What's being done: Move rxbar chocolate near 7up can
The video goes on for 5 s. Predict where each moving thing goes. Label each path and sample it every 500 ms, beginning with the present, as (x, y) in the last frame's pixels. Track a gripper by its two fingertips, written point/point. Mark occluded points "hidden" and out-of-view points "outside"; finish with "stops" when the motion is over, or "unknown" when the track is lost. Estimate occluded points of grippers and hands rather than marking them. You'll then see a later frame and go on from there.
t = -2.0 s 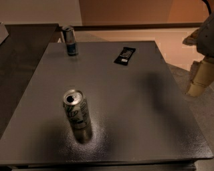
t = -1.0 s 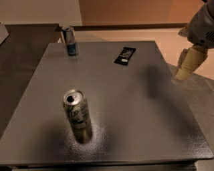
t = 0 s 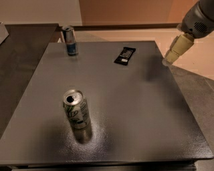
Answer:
robot gripper: (166, 63)/(178, 27) (154, 63)/(166, 33) (143, 64)/(154, 39) (133, 64)/(144, 43) (128, 63)/(138, 44) (125, 64)/(136, 44) (125, 66)/(136, 45) (126, 64)/(134, 47) (126, 61)/(133, 48) (127, 59)/(132, 48) (128, 57)/(131, 49)

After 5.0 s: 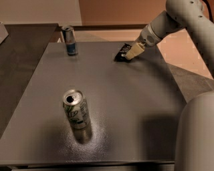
black rxbar chocolate bar: (124, 53) (119, 55) (116, 56) (112, 60) (111, 63) (112, 66) (108, 72) (103, 79) (98, 85) (99, 91) (100, 96)
robot gripper: (128, 57)/(131, 49) (129, 49)/(129, 45) (128, 48)/(126, 46) (124, 55)/(122, 53) (122, 60)/(120, 57) (121, 63)/(119, 60) (116, 69)/(114, 66) (109, 76)/(107, 74) (102, 84)/(100, 81) (102, 92)/(100, 89) (102, 98)/(101, 95)

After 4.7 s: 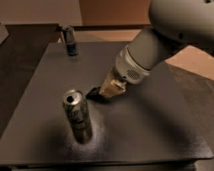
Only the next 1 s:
black rxbar chocolate bar: (99, 93) (100, 96) (101, 98)
robot gripper: (102, 95)/(100, 92) (102, 99)/(101, 96) (103, 102)/(102, 98)

